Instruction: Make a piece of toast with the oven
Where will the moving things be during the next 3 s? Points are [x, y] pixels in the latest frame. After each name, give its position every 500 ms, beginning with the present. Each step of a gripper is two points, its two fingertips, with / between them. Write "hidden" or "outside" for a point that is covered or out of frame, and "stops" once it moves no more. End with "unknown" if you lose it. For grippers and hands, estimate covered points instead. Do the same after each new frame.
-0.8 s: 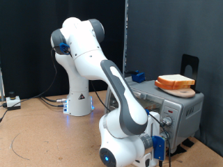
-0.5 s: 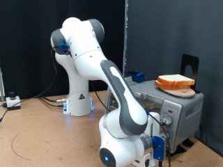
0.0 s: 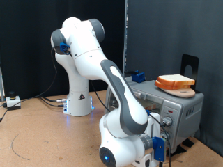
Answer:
gripper: [162, 146]/[163, 127] [163, 142]/[164, 130] [163, 139]/[163, 135] [163, 138]/[163, 136] [163, 138]/[163, 135] [163, 138]/[163, 136] [161, 143]/[159, 127]

